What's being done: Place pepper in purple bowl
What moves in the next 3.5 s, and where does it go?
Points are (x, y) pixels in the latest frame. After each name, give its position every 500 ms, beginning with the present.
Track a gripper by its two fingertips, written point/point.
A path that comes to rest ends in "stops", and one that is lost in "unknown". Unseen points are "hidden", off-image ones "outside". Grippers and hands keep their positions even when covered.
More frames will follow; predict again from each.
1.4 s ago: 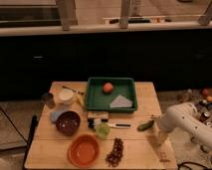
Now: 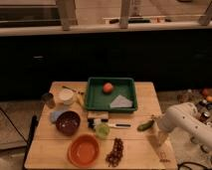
robot's right gripper: (160, 142)/(153, 120) (160, 142)/(153, 120) (160, 143)/(153, 120) (159, 142)/(150, 120) (155, 138)/(149, 123) (152, 132)/(151, 129) (152, 130)/(151, 129) (153, 129)/(153, 127)

